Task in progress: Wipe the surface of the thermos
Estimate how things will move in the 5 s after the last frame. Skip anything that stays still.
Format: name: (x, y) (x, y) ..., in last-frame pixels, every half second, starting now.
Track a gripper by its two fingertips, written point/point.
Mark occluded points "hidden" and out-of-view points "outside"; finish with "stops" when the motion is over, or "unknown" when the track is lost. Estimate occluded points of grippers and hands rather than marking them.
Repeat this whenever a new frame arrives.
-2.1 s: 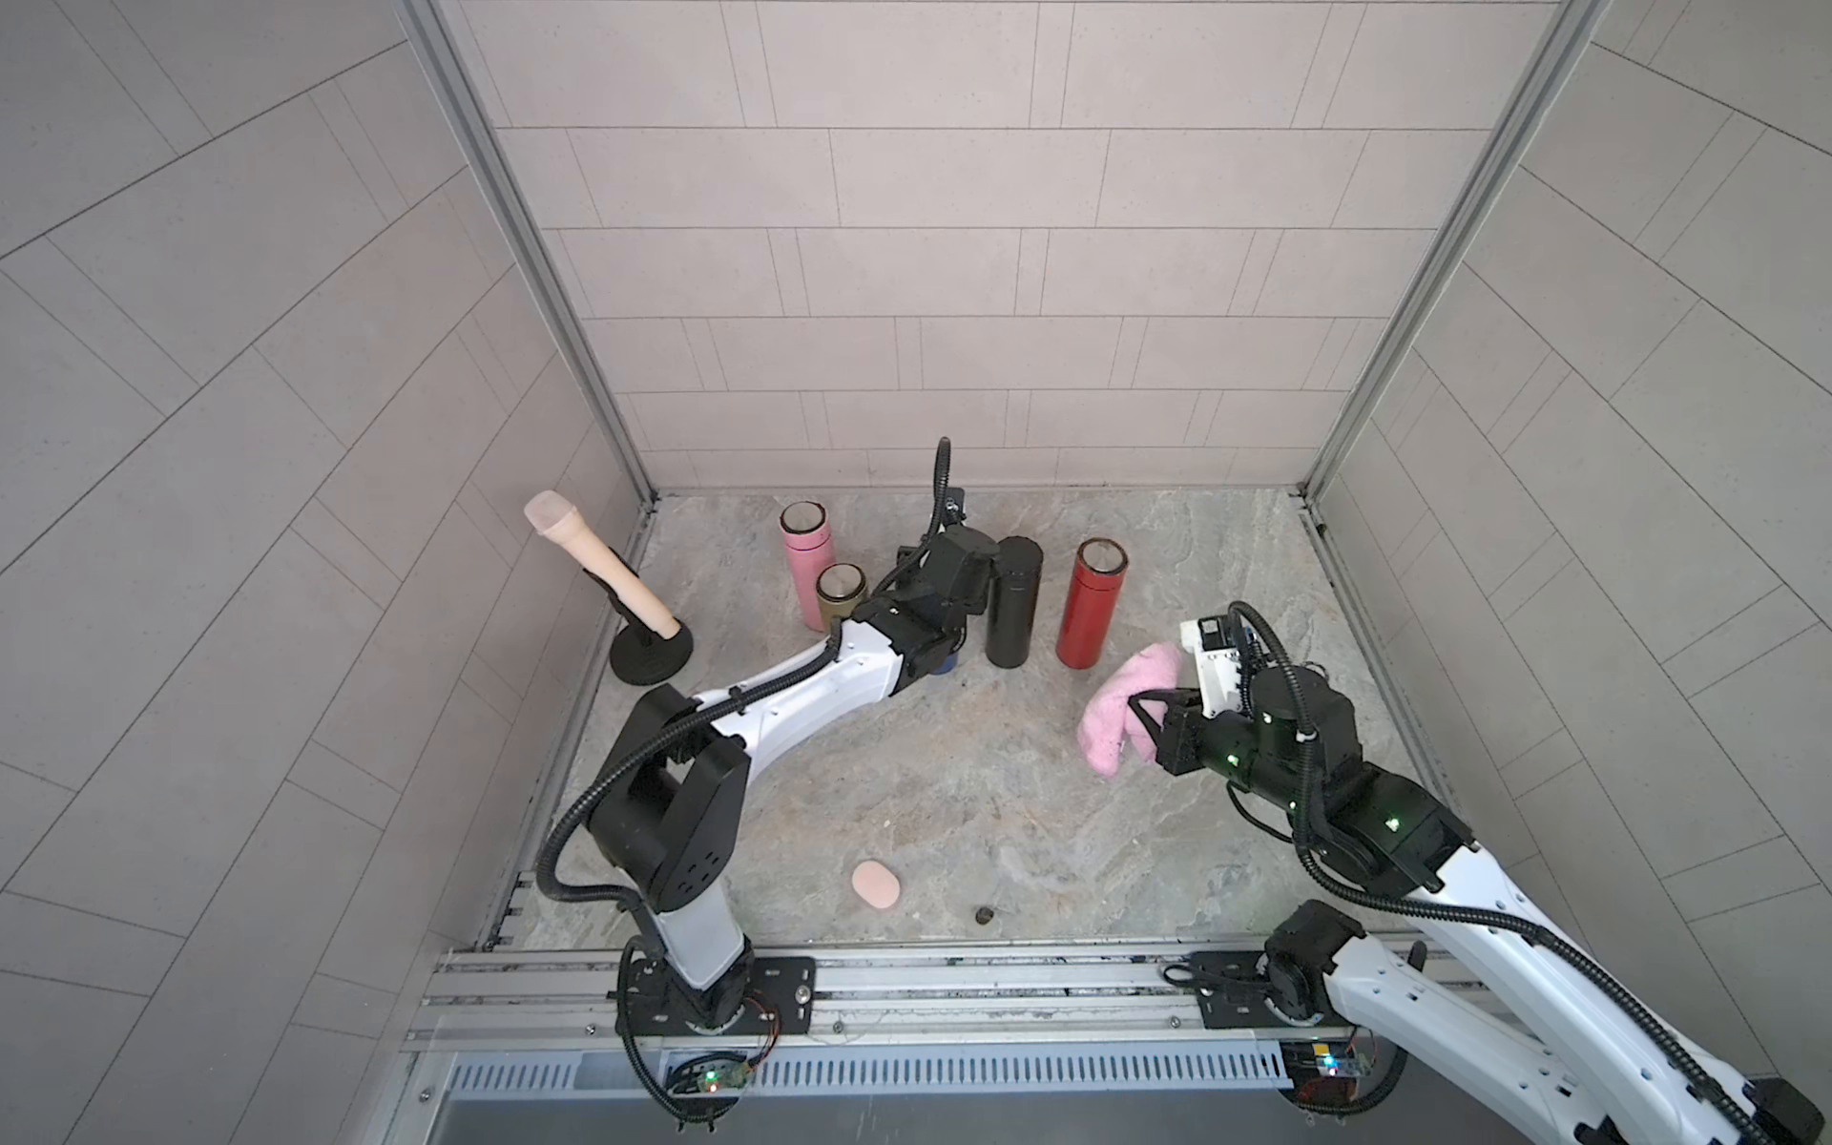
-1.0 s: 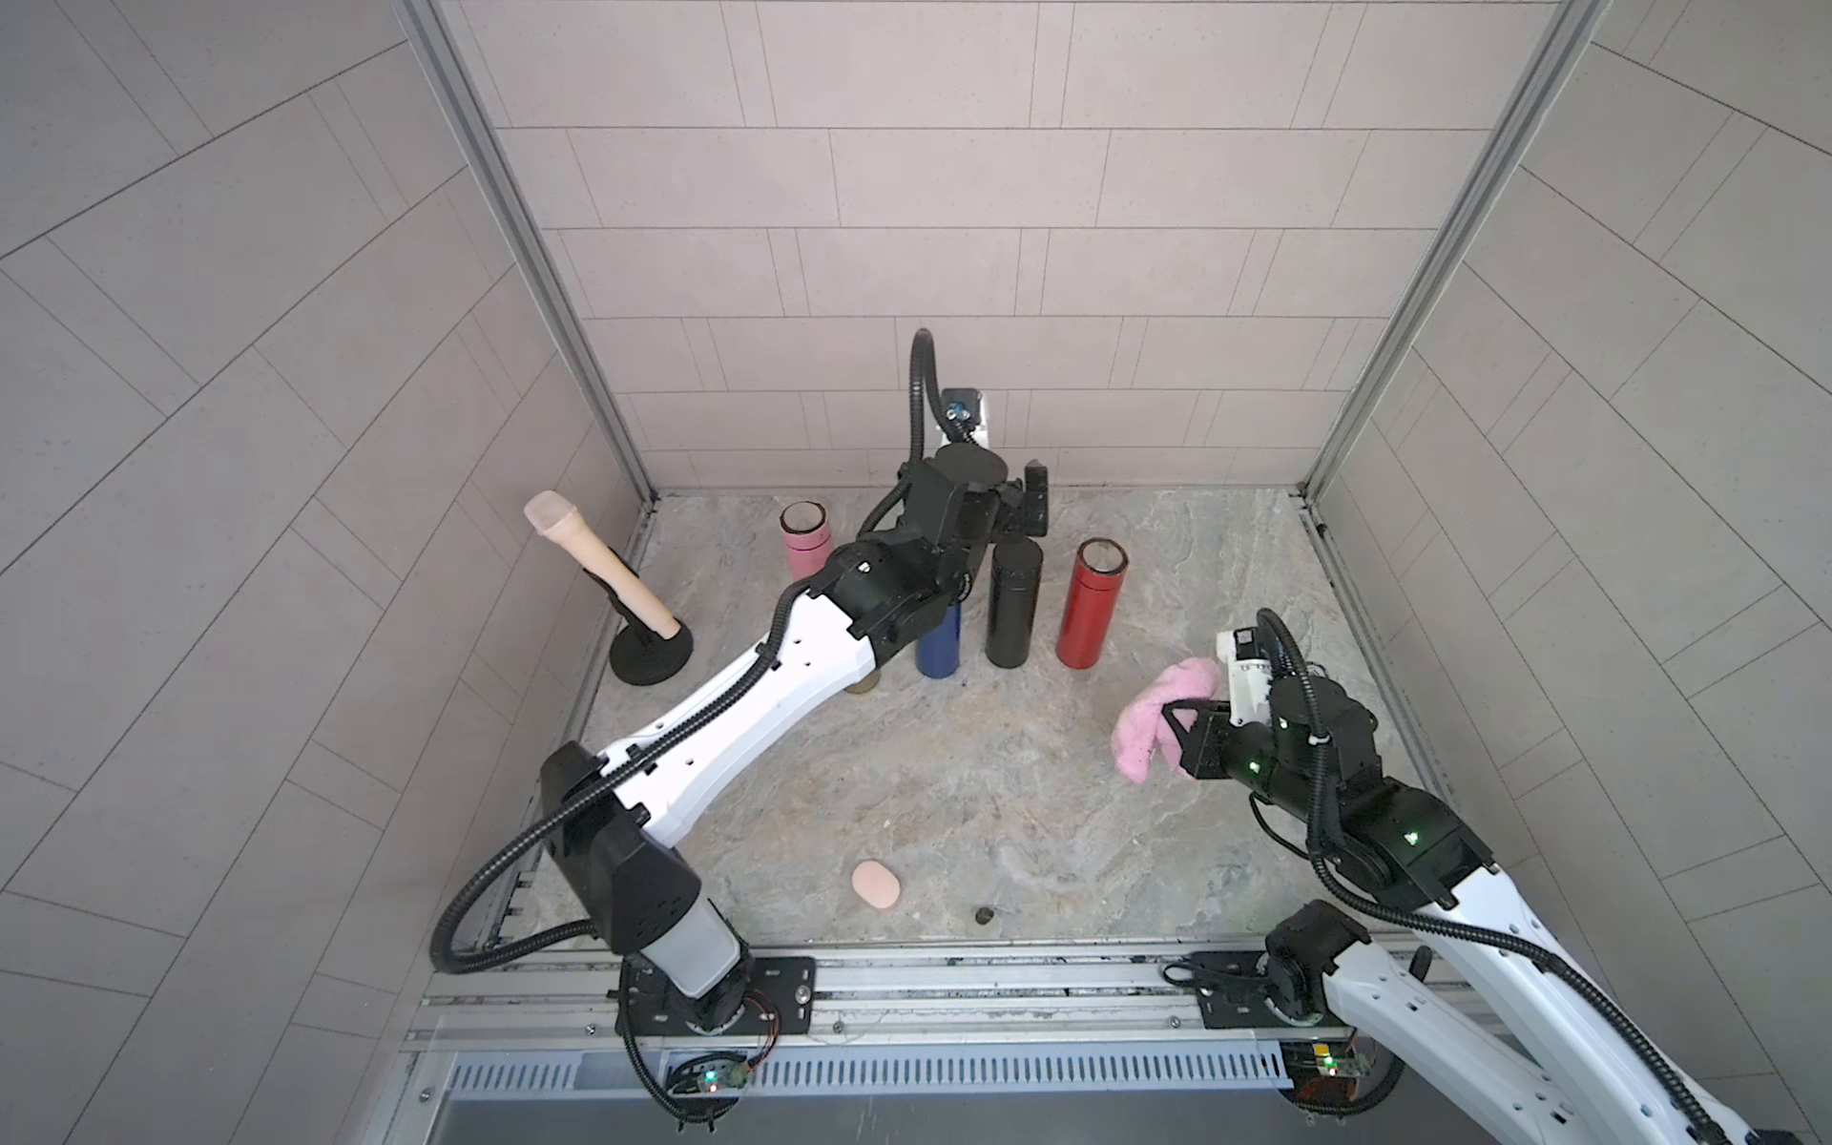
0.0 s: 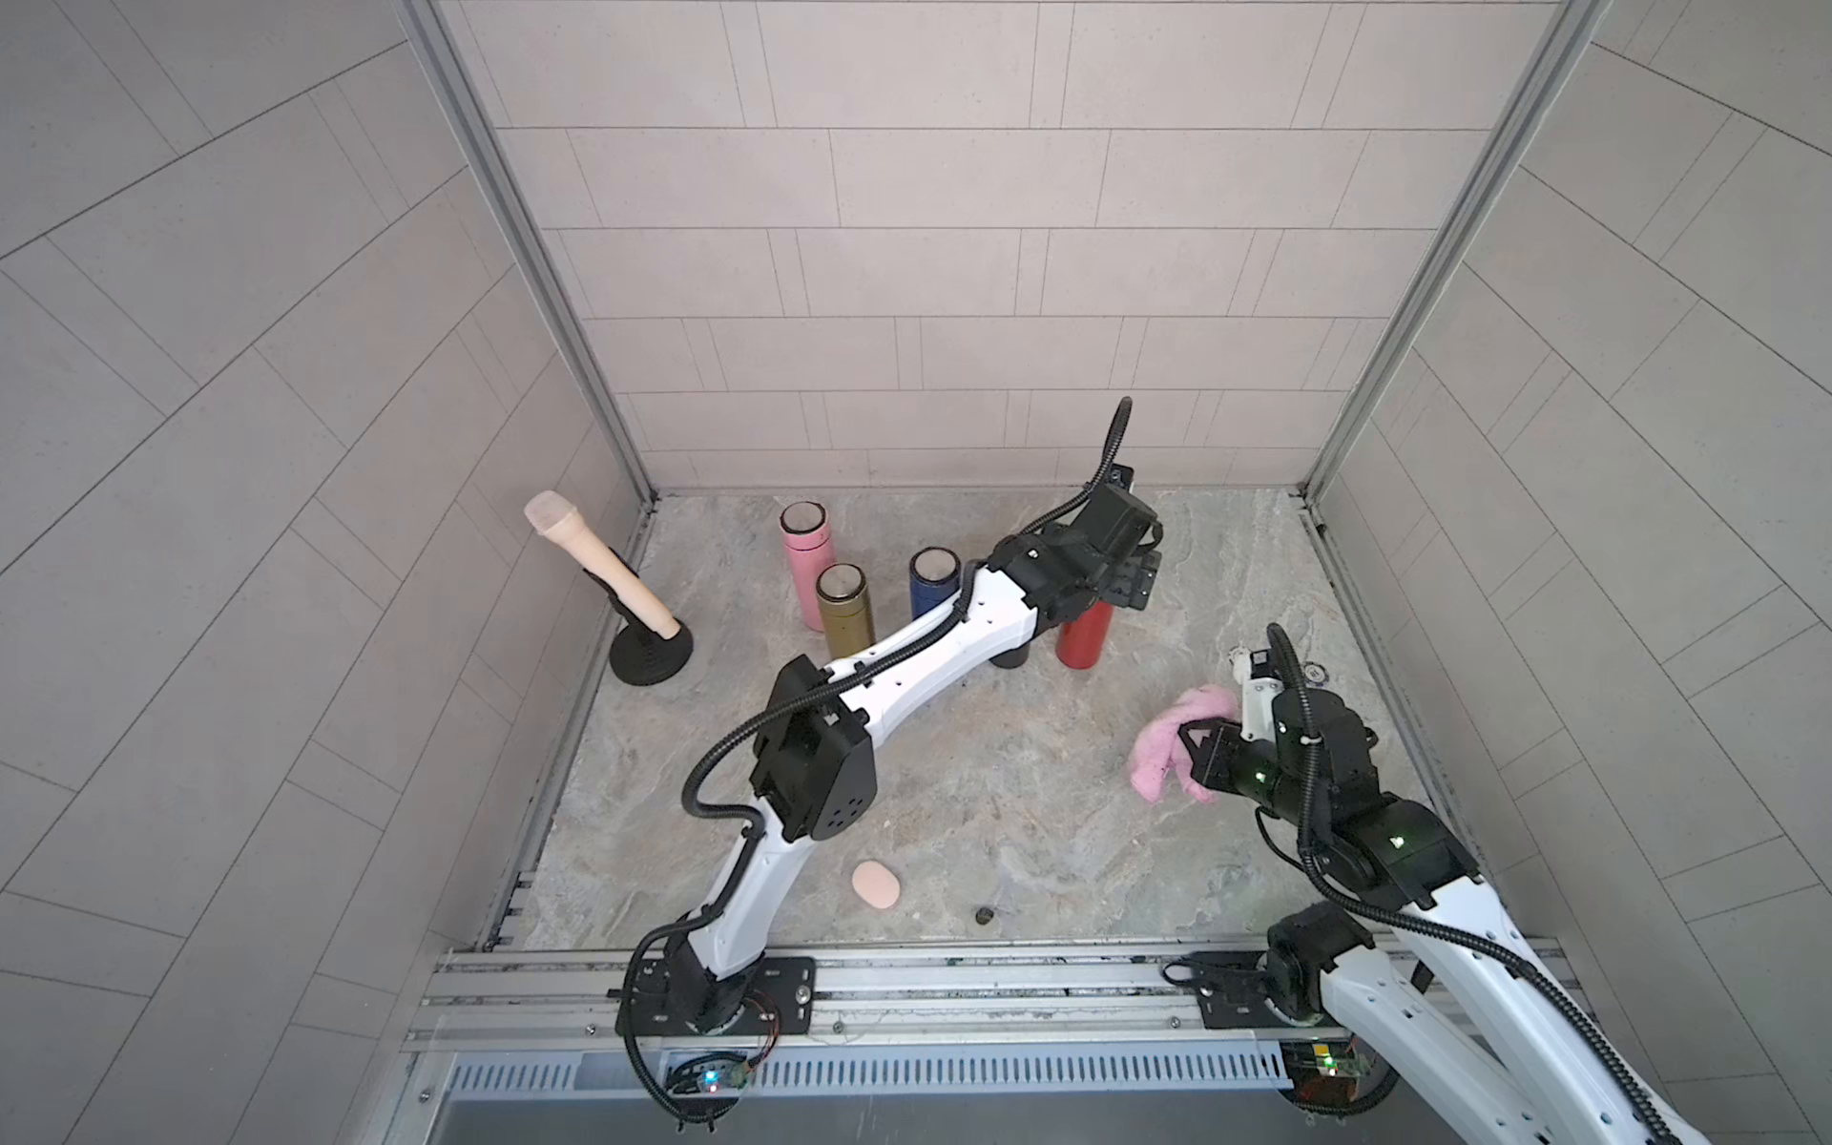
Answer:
red thermos: (1091, 604) (1092, 606) (1094, 617) (1100, 718) (1105, 713) (1107, 710) (1098, 704) (1078, 702) (1057, 716) stops
pink cloth: (1177, 744) (1179, 744) (1178, 739) (1162, 745) (1126, 713) (1134, 750) (1097, 718) (1103, 753) (1113, 708) (1109, 682) (1119, 696)
left gripper: (1076, 558)/(1148, 581) (1075, 570)/(1139, 593) (1080, 576)/(1126, 595) (1088, 661)/(1096, 702) (1091, 661)/(1087, 704) (1090, 656)/(1076, 698) (1087, 658)/(1075, 698) (1075, 657)/(1095, 697) (1062, 678)/(1077, 721) stops
right gripper: (1177, 733)/(1182, 721) (1177, 734)/(1183, 722) (1178, 731)/(1183, 719) (1151, 736)/(1157, 724) (1115, 702)/(1120, 690) (1128, 741)/(1134, 730) (1092, 704)/(1097, 692) (1107, 739)/(1113, 725) (1099, 702)/(1104, 691) (1091, 676)/(1097, 665) (1102, 688)/(1108, 676)

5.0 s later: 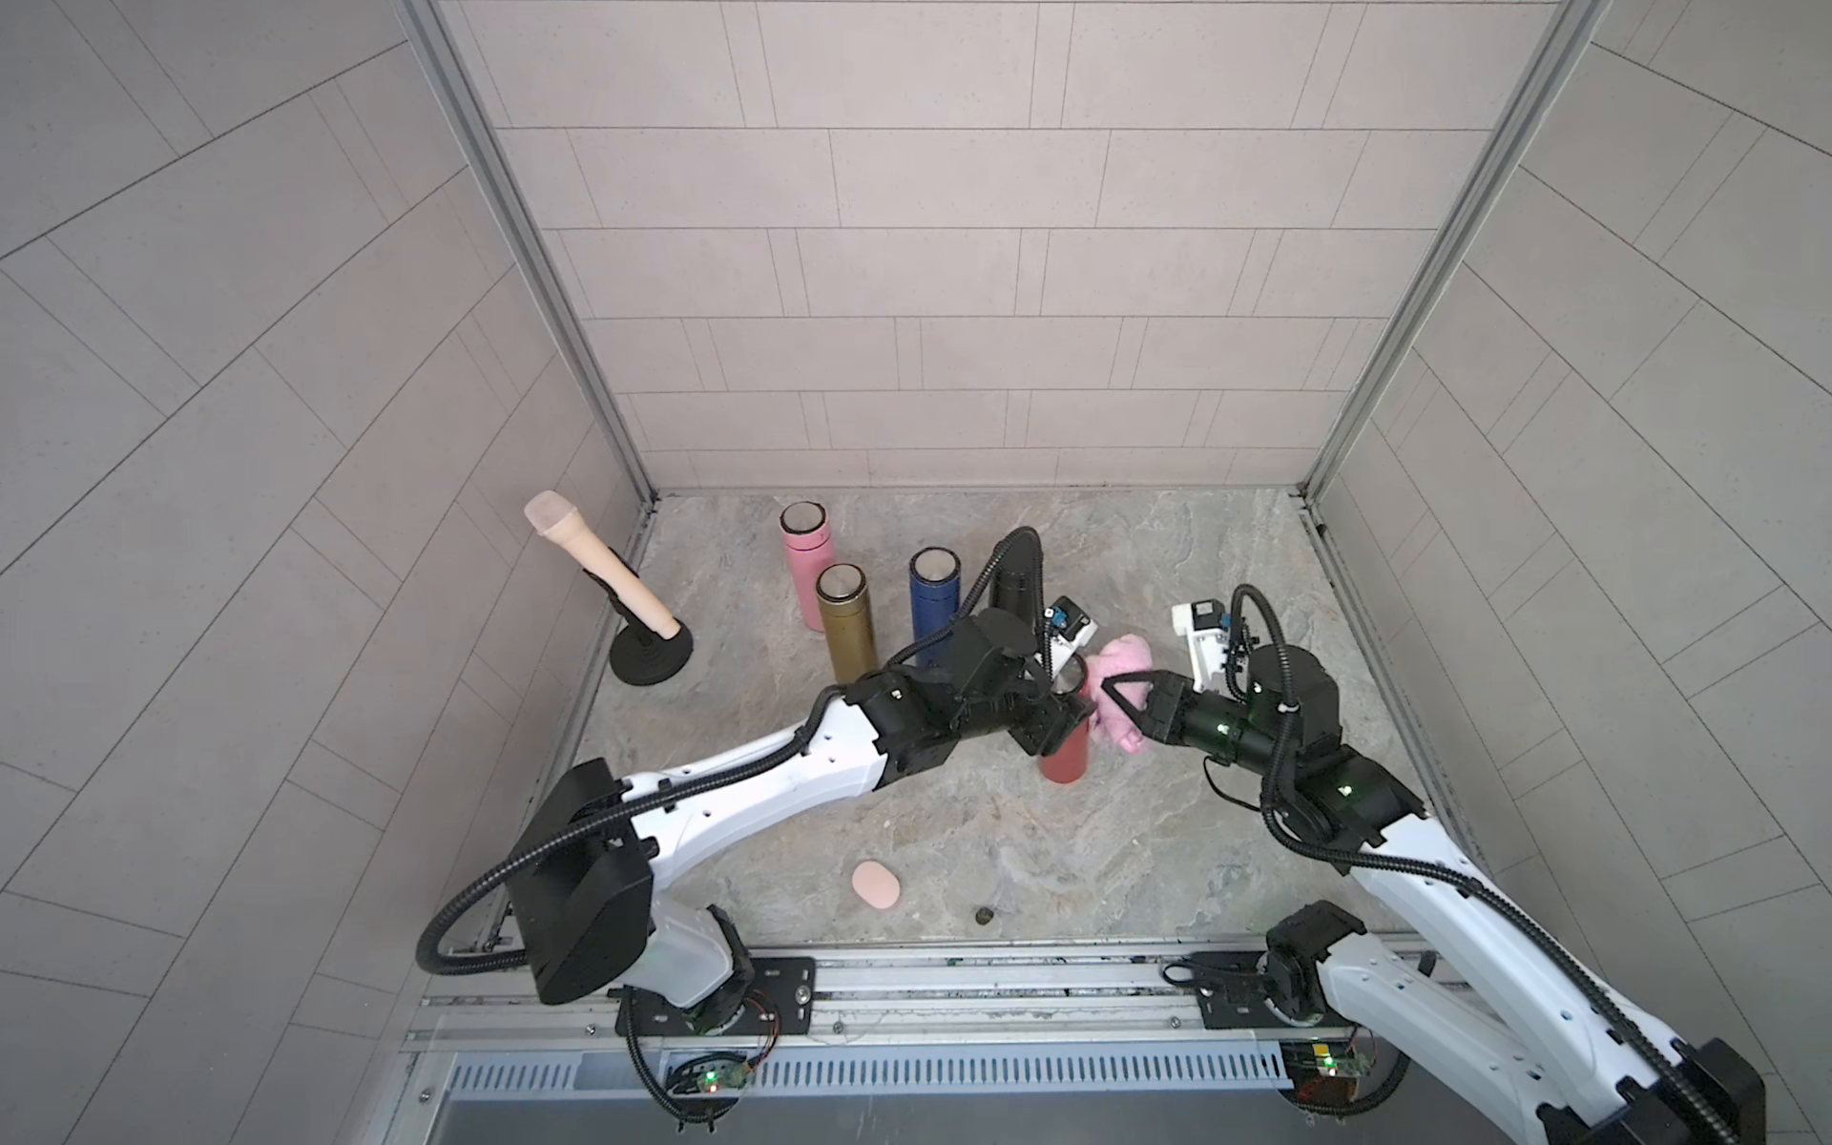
red thermos: (1065, 716) (1063, 696) (1088, 678) (1091, 690) (1079, 716) (1071, 748) (1071, 727) (1074, 703) (1071, 733) (1056, 743) (1065, 749)
pink cloth: (1119, 693) (1117, 744) (1116, 741) (1105, 718) (1142, 747) (1134, 694) (1129, 750) (1144, 750) (1161, 701) (1128, 715) (1117, 705)
left gripper: (1068, 676)/(1085, 718) (1063, 654)/(1083, 693) (1082, 630)/(1091, 673) (1088, 641)/(1094, 684) (1079, 661)/(1102, 696) (1071, 699)/(1099, 733) (1071, 679)/(1099, 713) (1076, 659)/(1103, 694) (1078, 696)/(1110, 739) (1069, 708)/(1100, 751) (1074, 710)/(1103, 755)
right gripper: (1102, 684)/(1108, 673) (1100, 738)/(1106, 726) (1099, 741)/(1105, 730) (1088, 716)/(1094, 704) (1131, 741)/(1136, 730) (1115, 685)/(1120, 674) (1111, 744)/(1117, 732) (1130, 742)/(1136, 731) (1146, 695)/(1152, 683) (1106, 706)/(1112, 694) (1100, 695)/(1109, 683)

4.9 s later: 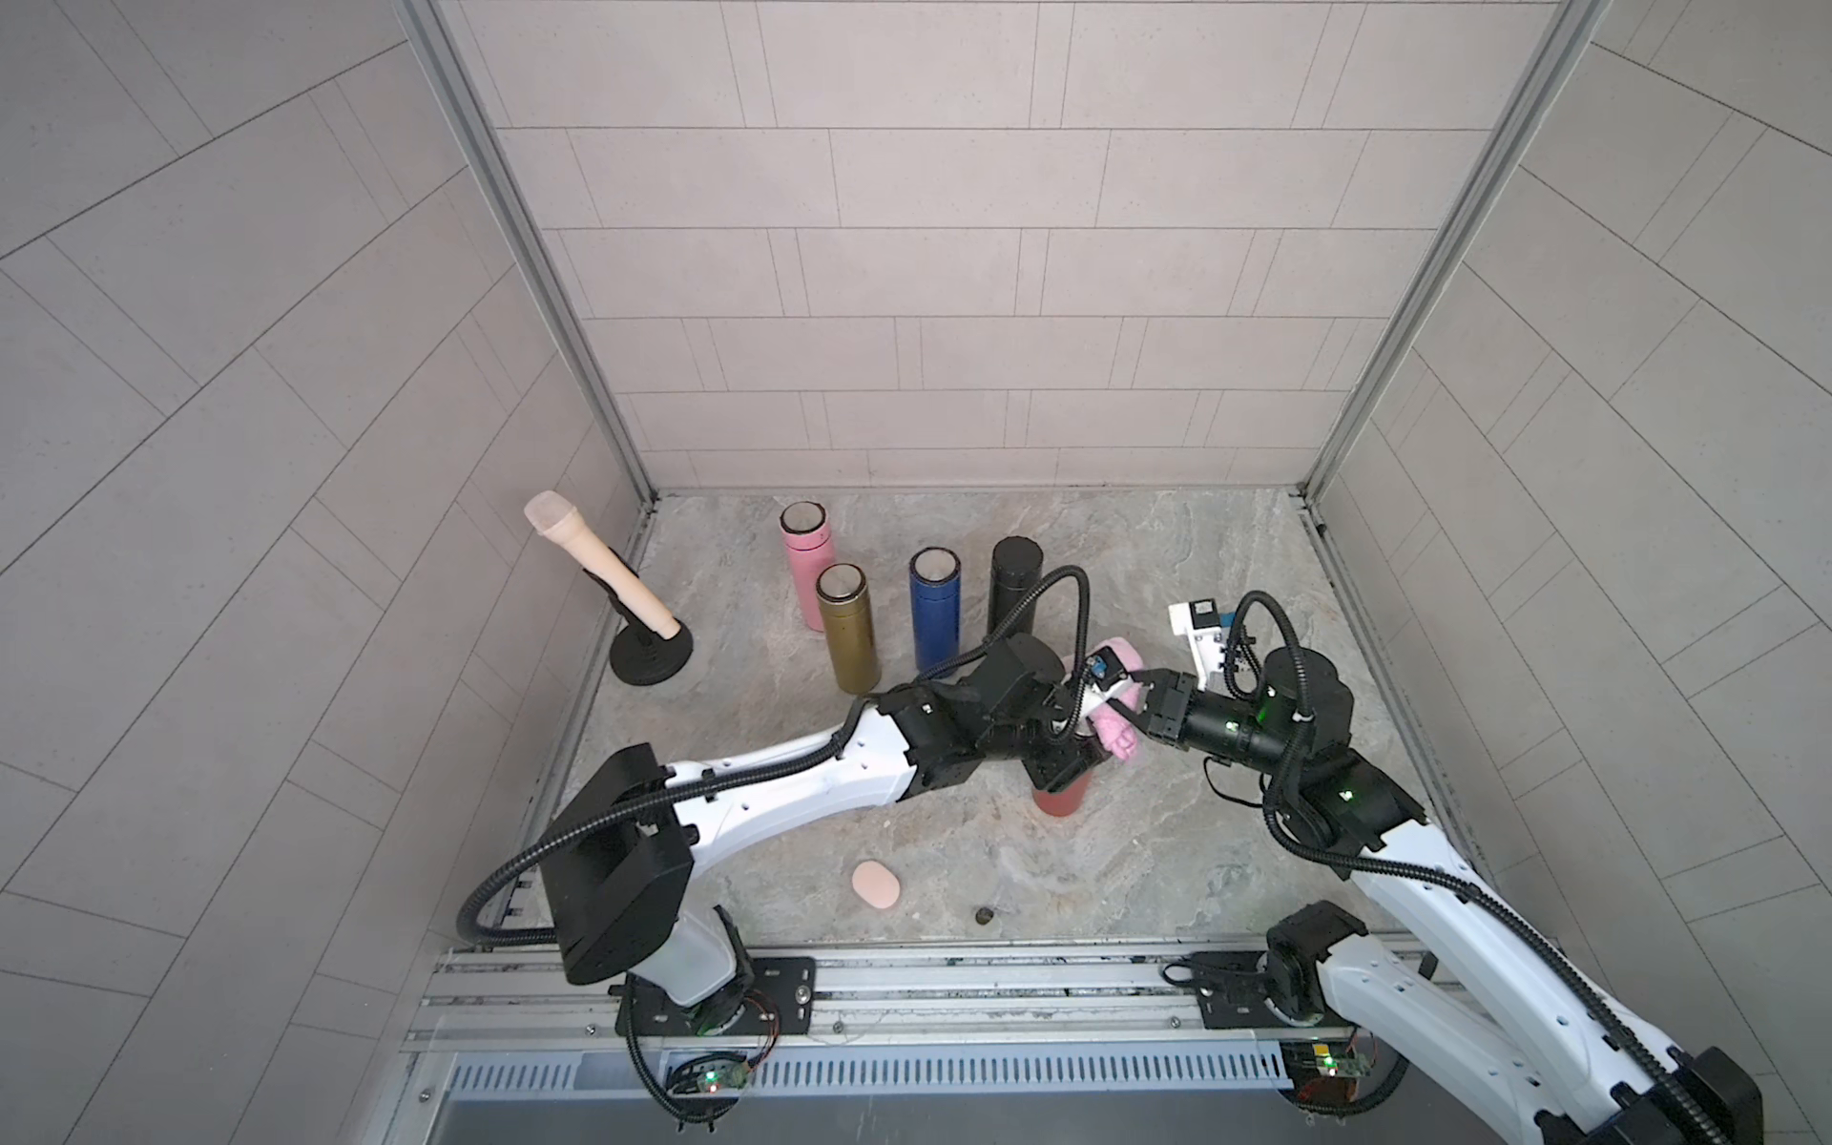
red thermos: (1065, 750) (1062, 741) (1065, 747) (1066, 693) (1068, 639) (1085, 646) (1078, 656) (1078, 656) (1084, 653) (1024, 654) (1005, 676)
pink cloth: (1116, 698) (1119, 747) (1099, 667) (1106, 724) (1113, 781) (1129, 751) (1144, 714) (1139, 717) (1127, 736) (1142, 700) (1134, 681)
left gripper: (1076, 710)/(1105, 756) (1059, 707)/(1088, 750) (1065, 710)/(1102, 750) (1058, 646)/(1084, 683) (1051, 582)/(1066, 617) (1066, 585)/(1054, 624) (1064, 593)/(1044, 633) (1062, 591)/(1041, 633) (1062, 585)/(1039, 630) (1017, 598)/(1004, 642) (993, 641)/(1042, 661)
right gripper: (1099, 687)/(1108, 676) (1108, 744)/(1113, 733) (1091, 658)/(1096, 644) (1104, 712)/(1110, 699) (1118, 766)/(1124, 755) (1132, 739)/(1138, 728) (1151, 707)/(1157, 695) (1148, 709)/(1155, 698) (1135, 725)/(1144, 714) (1147, 694)/(1153, 683) (1134, 673)/(1139, 661)

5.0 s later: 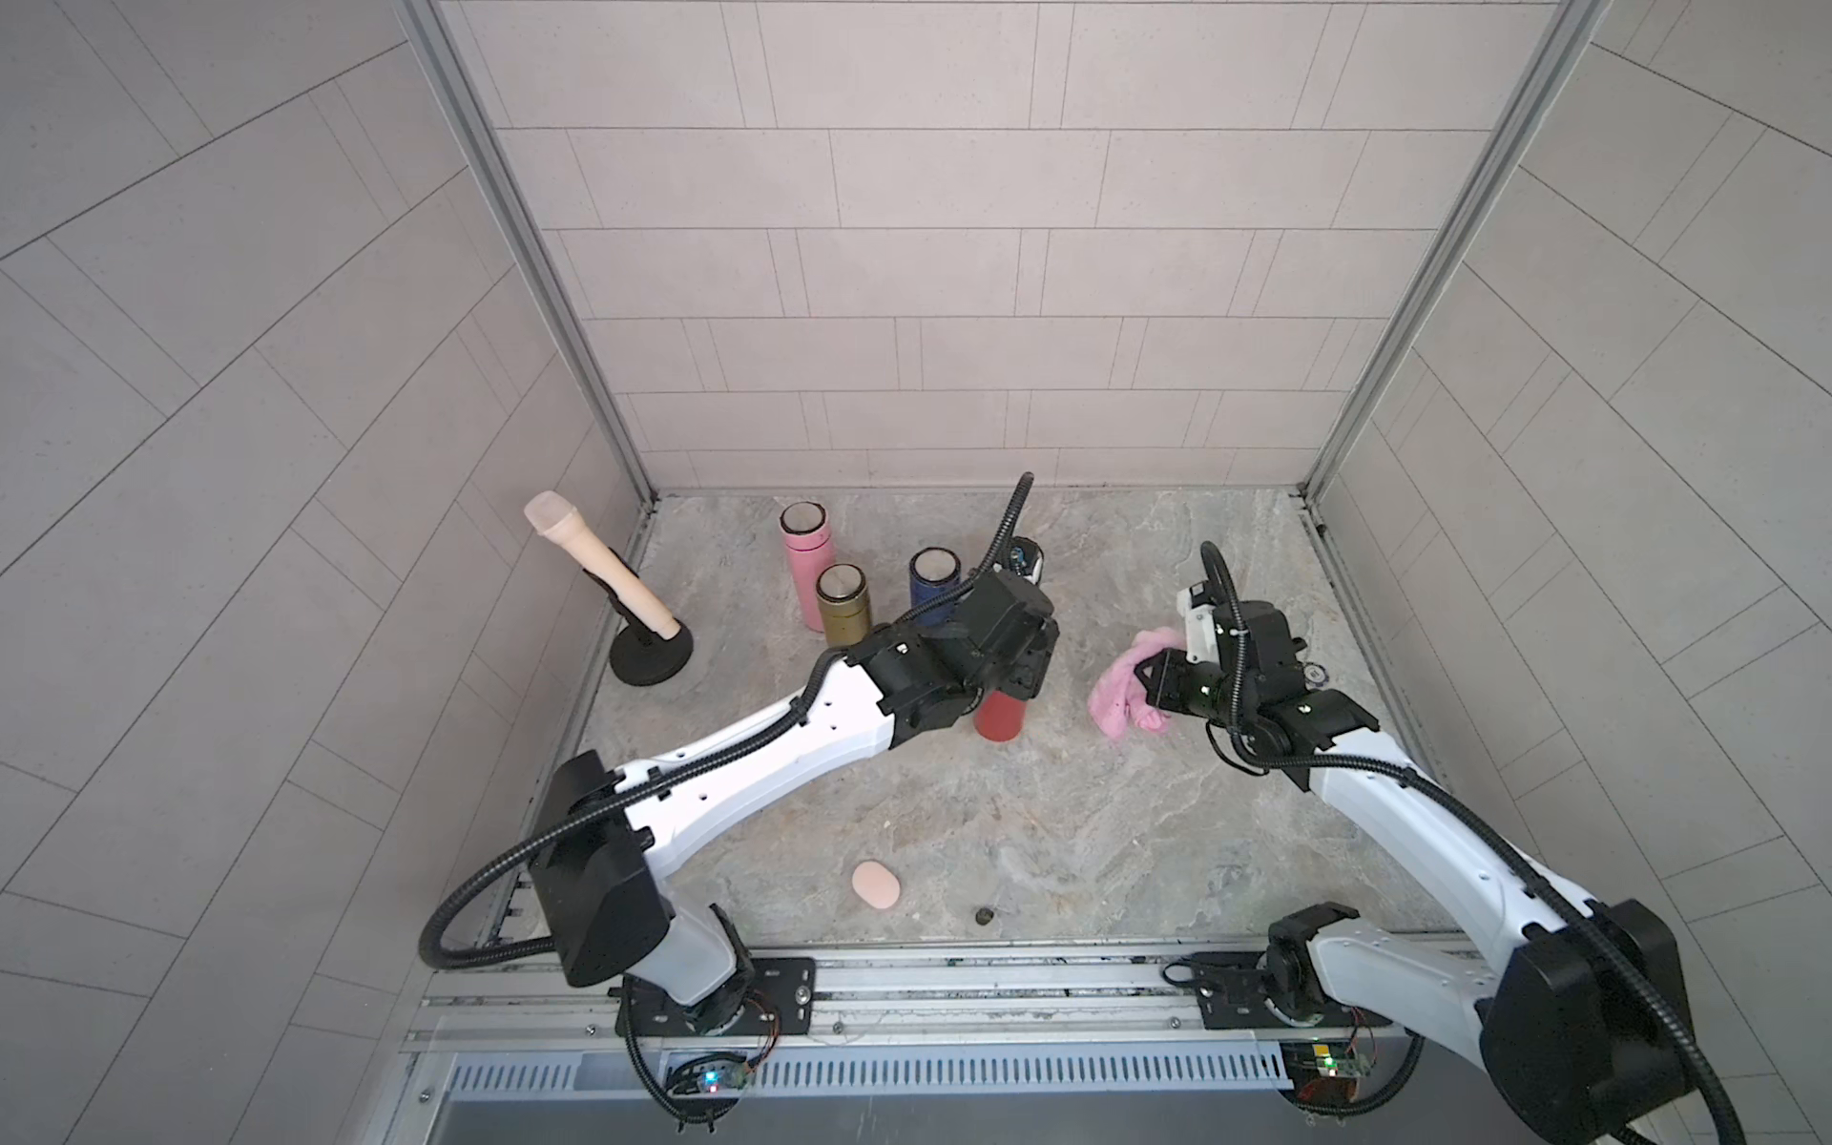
pink cloth: (1134, 681) (1111, 669) (1103, 672) (1112, 680) (1133, 676) (1159, 678) (1182, 678) (1134, 722) (1138, 742) stops
left gripper: (993, 641)/(1042, 661) (978, 651)/(1029, 671) (974, 655)/(1028, 678) (961, 641)/(1018, 651) (912, 611)/(972, 622) (895, 612)/(957, 626) (896, 618)/(959, 629) (981, 641)/(1035, 657) (1109, 689)/(1151, 714) (1149, 714)/(1181, 743) (1166, 695)/(1200, 716)
right gripper: (1134, 673)/(1139, 661) (1111, 658)/(1116, 646) (1105, 660)/(1111, 649) (1107, 664)/(1123, 627) (1125, 657)/(1140, 607) (1130, 658)/(1147, 606) (1156, 648)/(1170, 594) (1145, 654)/(1163, 605) (1138, 684)/(1151, 632) (1170, 712)/(1156, 653) (1191, 697)/(1164, 643)

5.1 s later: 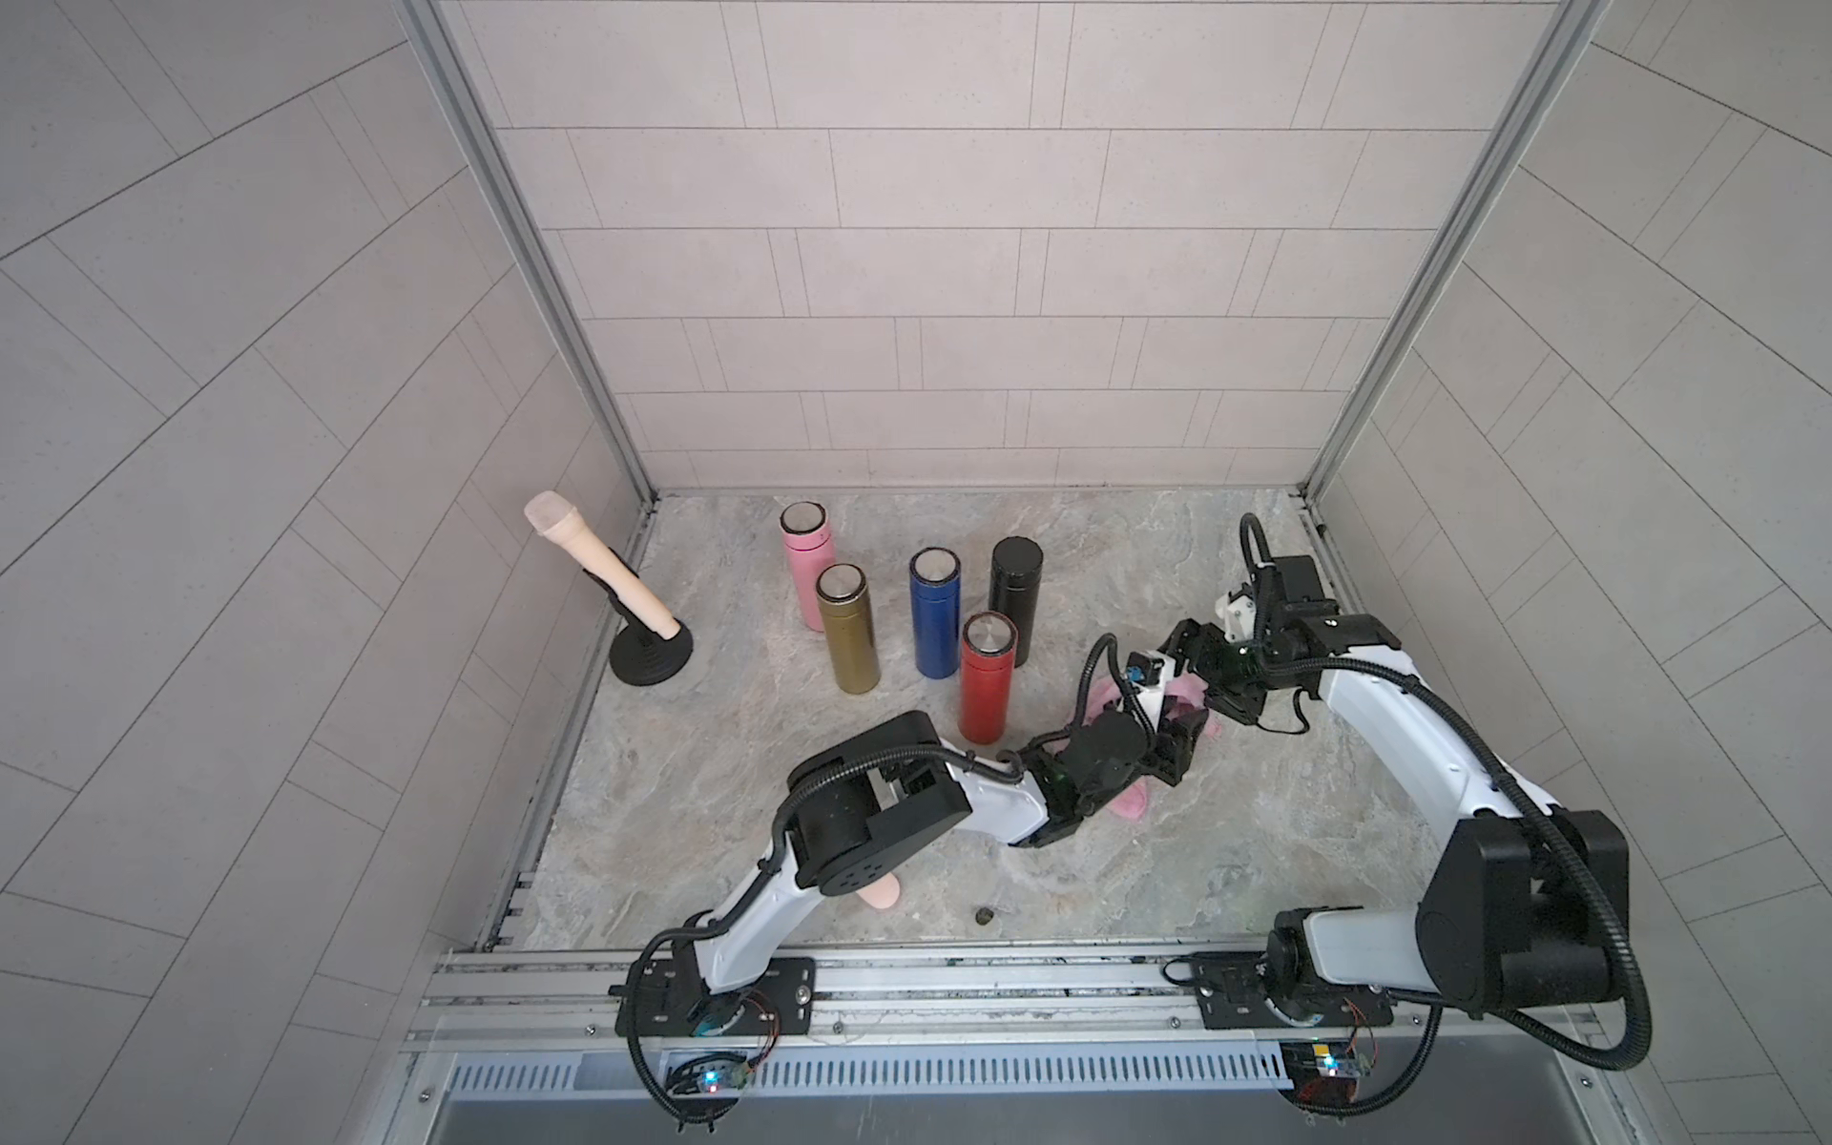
pink cloth: (1142, 741) (1162, 701) (1192, 664) (1216, 624) (1201, 651) (1186, 679) (1177, 697) stops
left gripper: (1168, 693)/(1202, 713) (1122, 722)/(1139, 740) (1123, 728)/(1140, 745) (1127, 729)/(1146, 746) (1140, 721)/(1164, 742) (1152, 714)/(1183, 738) (1149, 729)/(1183, 754) (1132, 767)/(1164, 791) (1149, 749)/(1179, 773) (1125, 739)/(1142, 756) (1139, 690)/(1179, 716)
right gripper: (1194, 696)/(1165, 641) (1210, 662)/(1159, 621) (1231, 583)/(1182, 546) (1237, 580)/(1188, 539) (1212, 635)/(1174, 585) (1186, 689)/(1159, 631) (1167, 716)/(1141, 659) (1160, 707)/(1119, 664) (1170, 703)/(1128, 657) (1194, 647)/(1154, 601) (1202, 681)/(1159, 644)

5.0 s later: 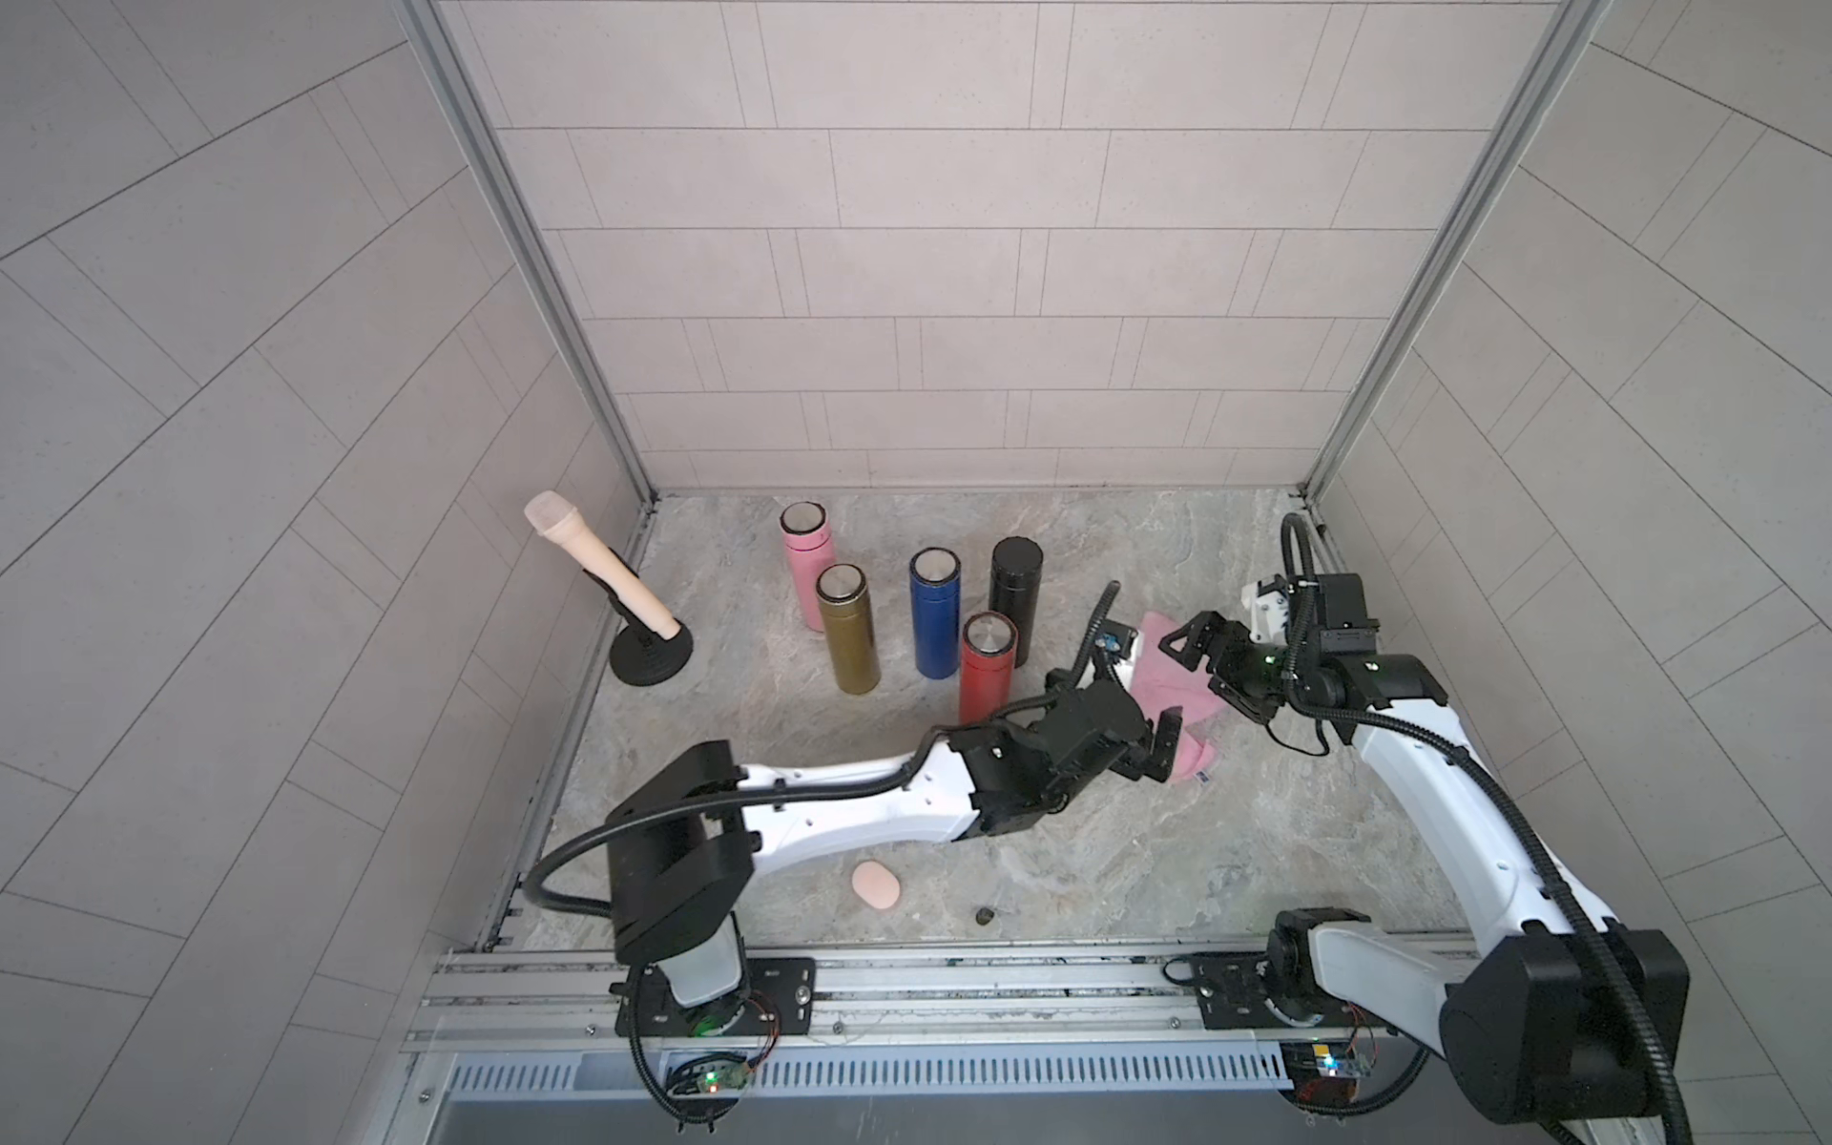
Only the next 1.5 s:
left gripper: (1139, 690)/(1179, 716) (761, 601)/(824, 601) (684, 688)/(784, 674) (687, 664)/(782, 650)
right gripper: (1202, 681)/(1159, 644) (1214, 690)/(1228, 641) (1187, 687)/(1198, 636) (1179, 724)/(1185, 678)

